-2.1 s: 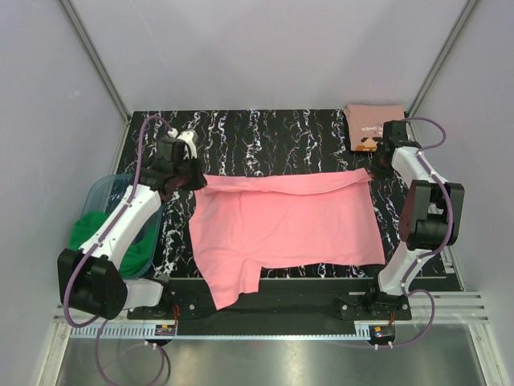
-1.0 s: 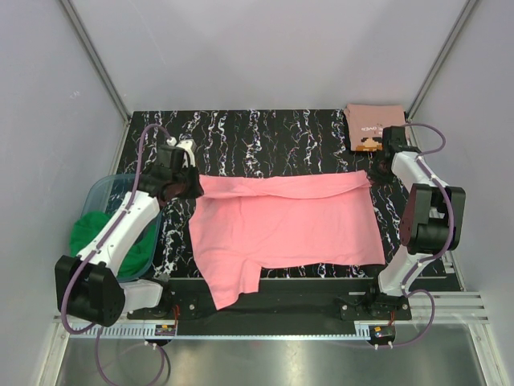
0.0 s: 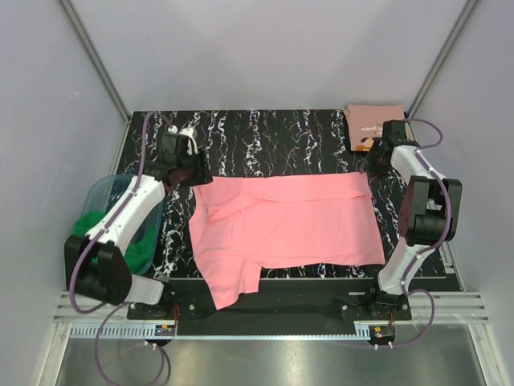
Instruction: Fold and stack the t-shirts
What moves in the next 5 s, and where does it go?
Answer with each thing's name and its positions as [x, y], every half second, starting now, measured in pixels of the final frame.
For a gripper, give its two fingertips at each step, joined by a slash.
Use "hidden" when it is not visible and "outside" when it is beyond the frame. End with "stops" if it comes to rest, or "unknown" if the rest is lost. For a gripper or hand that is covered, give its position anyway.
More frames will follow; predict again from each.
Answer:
robot's left gripper: [200, 181]/[211, 179] [206, 183]/[210, 182] [203, 187]/[205, 185] [194, 176]/[209, 170] [247, 189]/[258, 189] [239, 193]/[249, 193] [241, 190]/[249, 191] [242, 188]/[249, 189] [245, 190]/[247, 190] [245, 193]/[245, 193] [247, 203]/[248, 203]
robot's right gripper: [361, 172]/[369, 176] [357, 170]/[358, 171] [359, 174]/[360, 174] [355, 164]/[368, 172] [326, 176]/[342, 184] [330, 190]/[346, 198] [330, 192]/[346, 200] [329, 195]/[346, 203] [329, 196]/[345, 204] [328, 196]/[344, 204] [327, 200]/[343, 208]

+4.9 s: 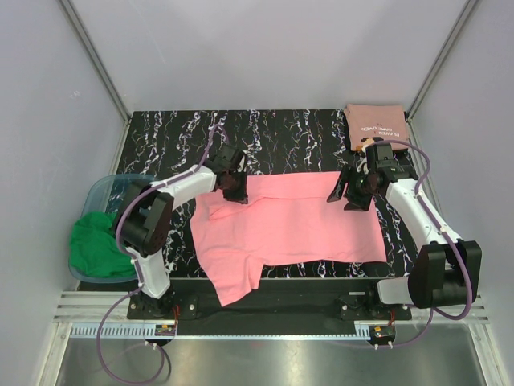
bright pink t-shirt: [282, 225] [282, 225] [282, 225] [282, 225] [282, 225] [276, 211] [274, 205] stops
robot's left gripper: [247, 202]/[247, 202] [248, 215]/[253, 215] [238, 195]/[245, 195] [215, 198]/[222, 196] [213, 196]/[220, 193] [206, 183]/[213, 180] [197, 168]/[210, 161] [209, 211]/[218, 210] [208, 270]/[220, 268] [212, 276]/[224, 273] [215, 276]/[222, 275]
robot's right gripper: [327, 200]/[343, 208] [327, 203]/[343, 211] [317, 200]/[331, 207] [313, 177]/[329, 183] [347, 171]/[360, 178] [349, 164]/[359, 170] [346, 160]/[364, 171] [355, 162]/[374, 171] [330, 184]/[348, 190] [332, 189]/[351, 195] [332, 194]/[350, 200]

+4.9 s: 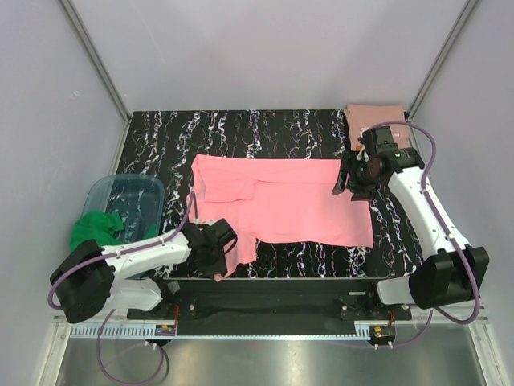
bright pink t-shirt: [275, 206] [275, 205] [275, 205] [275, 204] [275, 204] [276, 204] [277, 202] [277, 200] [278, 196] [278, 191] [278, 189]
robot's left gripper: [214, 276]/[223, 274] [218, 268]/[219, 268] [226, 261]/[226, 261] [228, 261]/[228, 261] [228, 261]/[228, 261] [227, 252]/[227, 252] [221, 245]/[221, 245] [216, 229]/[216, 229] [214, 211]/[214, 211] [217, 191]/[217, 191] [214, 182]/[214, 182]
robot's right gripper: [332, 192]/[350, 198] [341, 208]/[349, 213] [368, 234]/[373, 243] [368, 243]/[371, 255] [370, 241]/[370, 247] [373, 243]/[373, 243] [375, 242]/[375, 242] [378, 228]/[378, 228] [376, 219]/[376, 219] [374, 204]/[374, 204] [370, 196]/[370, 196]

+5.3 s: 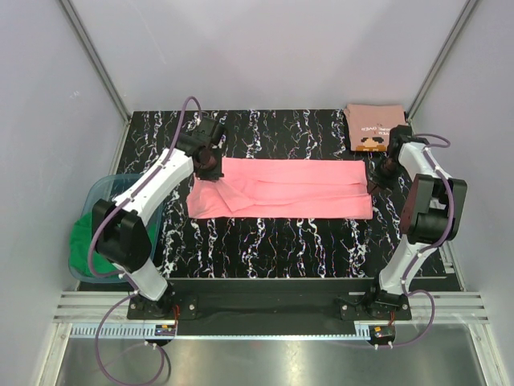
robot's left gripper: [215, 180]/[215, 180] [214, 171]/[214, 171] [212, 170]/[212, 170] [214, 166]/[214, 166] [215, 164]/[215, 164] [217, 161]/[217, 161] [220, 162]/[220, 162] [219, 159]/[220, 158] [216, 147]/[226, 145] [227, 196]/[238, 191] [234, 196]/[243, 191]
robot's right gripper: [369, 193]/[369, 193] [368, 190]/[368, 190] [367, 185]/[367, 185] [366, 185]/[366, 185] [365, 184]/[365, 184] [365, 185]/[365, 185] [364, 184]/[364, 184] [363, 182]/[365, 183] [356, 165]/[371, 173] [322, 180]/[339, 186] [327, 186]/[344, 193]

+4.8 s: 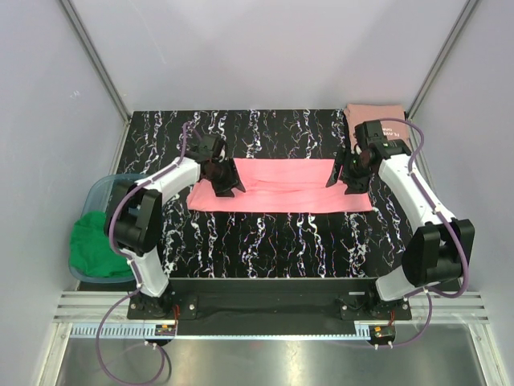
robot's left gripper: [234, 195]/[244, 190] [233, 195]/[242, 190] [236, 192]/[241, 189] [242, 180]/[242, 180] [248, 163]/[255, 160] [237, 163]/[244, 161] [205, 177]/[211, 174] [206, 189]/[210, 187] stops
robot's right gripper: [327, 185]/[344, 192] [327, 186]/[345, 193] [327, 187]/[345, 194] [327, 187]/[345, 194] [327, 192]/[345, 198] [316, 185]/[336, 193] [267, 151]/[281, 154] [247, 169]/[255, 170] [249, 165]/[256, 166] [254, 169]/[254, 169] [258, 166]/[259, 166]

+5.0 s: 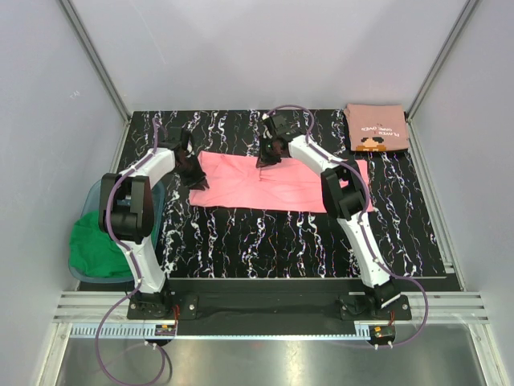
bright pink t-shirt: [280, 183] [284, 182] [287, 182] [287, 182] [287, 182] [288, 183] [286, 176] [285, 168] [286, 165] [285, 168] [284, 172]
robot's left gripper: [205, 189]/[208, 187] [202, 191]/[205, 189] [198, 192]/[201, 190] [210, 177]/[231, 163] [230, 182]/[246, 165] [225, 188]/[239, 171] [214, 165]/[231, 154] [223, 141]/[238, 130] [225, 133]/[238, 120] [223, 98]/[238, 84] [232, 131]/[250, 121]
robot's right gripper: [258, 166]/[259, 166] [261, 166]/[263, 166] [266, 164]/[280, 164] [294, 163]/[320, 160] [307, 187]/[335, 188] [309, 193]/[337, 194] [298, 160]/[323, 162] [308, 176]/[331, 177] [307, 176]/[329, 171] [305, 181]/[325, 175] [306, 184]/[327, 179]

